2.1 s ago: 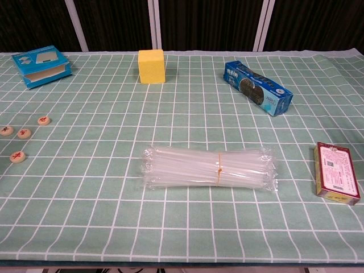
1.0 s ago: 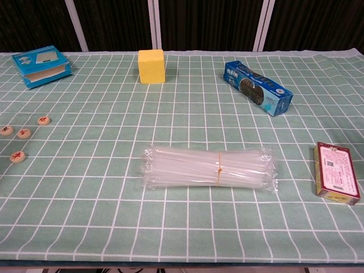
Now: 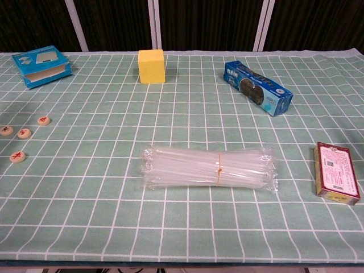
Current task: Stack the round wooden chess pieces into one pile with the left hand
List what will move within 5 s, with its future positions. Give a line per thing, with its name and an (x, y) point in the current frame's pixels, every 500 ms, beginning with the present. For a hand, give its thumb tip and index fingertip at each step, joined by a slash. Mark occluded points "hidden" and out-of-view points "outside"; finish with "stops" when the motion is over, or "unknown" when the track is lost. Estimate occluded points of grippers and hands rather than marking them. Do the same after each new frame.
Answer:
round wooden chess piece: (6, 131) (6, 131) (7, 130) (6, 131) (9, 129) (14, 124) (22, 127) (23, 130) stops
left robot hand: outside (0, 128)/(1, 116) (2, 134)/(9, 121) (3, 136)/(11, 125) (6, 134)/(14, 123) (10, 130)/(19, 118) (17, 133)/(26, 122) (19, 136)/(28, 125) (17, 136)/(28, 124) (17, 130)/(30, 116) (24, 118)/(37, 100)

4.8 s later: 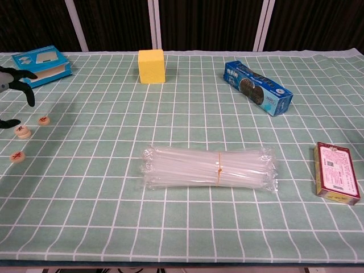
round wooden chess piece: (44, 121) (44, 121) (44, 121) (44, 121) (44, 121) (44, 121) (44, 121) (44, 121) (43, 121) (45, 119) (34, 113)
left robot hand: (19, 122)/(32, 105) (32, 113)/(45, 93) (38, 118)/(49, 101) (40, 122)/(50, 107) (42, 124)/(51, 111) (42, 124)/(51, 112) (43, 125)/(50, 114) (42, 127)/(49, 115) (42, 127)/(49, 116) (43, 124)/(50, 114) (32, 119)/(40, 108)

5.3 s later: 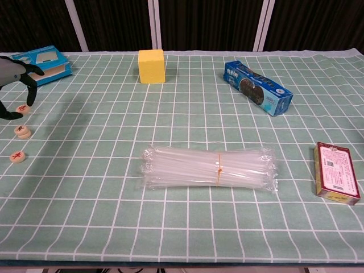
round wooden chess piece: (23, 109) (11, 121) (16, 125) (16, 126) (20, 127) stops
left robot hand: (21, 115)/(29, 105) (9, 126)/(18, 115) (14, 131)/(23, 120) (14, 132)/(23, 121) (16, 131)/(26, 120) (16, 129)/(27, 117) (6, 135)/(21, 120) (4, 151)/(23, 131) (8, 158)/(28, 135) (9, 160)/(28, 138) (10, 163)/(26, 145)

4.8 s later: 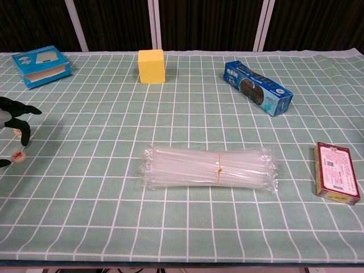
round wooden chess piece: (18, 156) (18, 156) (18, 156) (18, 156) (19, 154) (14, 138) (1, 119) (6, 118) (13, 122) stops
left robot hand: (9, 162)/(24, 144) (11, 163)/(26, 147) (11, 163)/(24, 149) (13, 162)/(24, 149) (12, 159)/(24, 147) (8, 143)/(18, 130) (0, 125)/(3, 112) (1, 124)/(10, 112) (7, 127)/(15, 115) (11, 128)/(19, 116) (10, 127)/(18, 115)

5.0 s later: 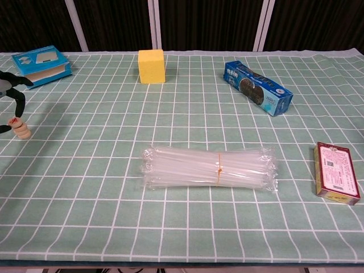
left robot hand: (10, 127)/(18, 115) (10, 128)/(19, 116) (11, 128)/(21, 116) (11, 127)/(23, 114) outside outside outside outside outside (0, 112)/(0, 100) (14, 120)/(21, 108)

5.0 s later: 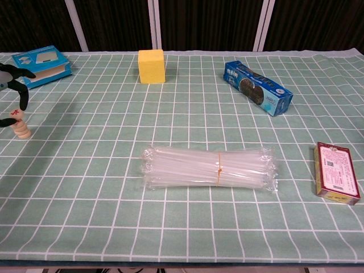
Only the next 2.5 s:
robot's left hand: (27, 99) (26, 102) (25, 104) (26, 105) (21, 96) outside

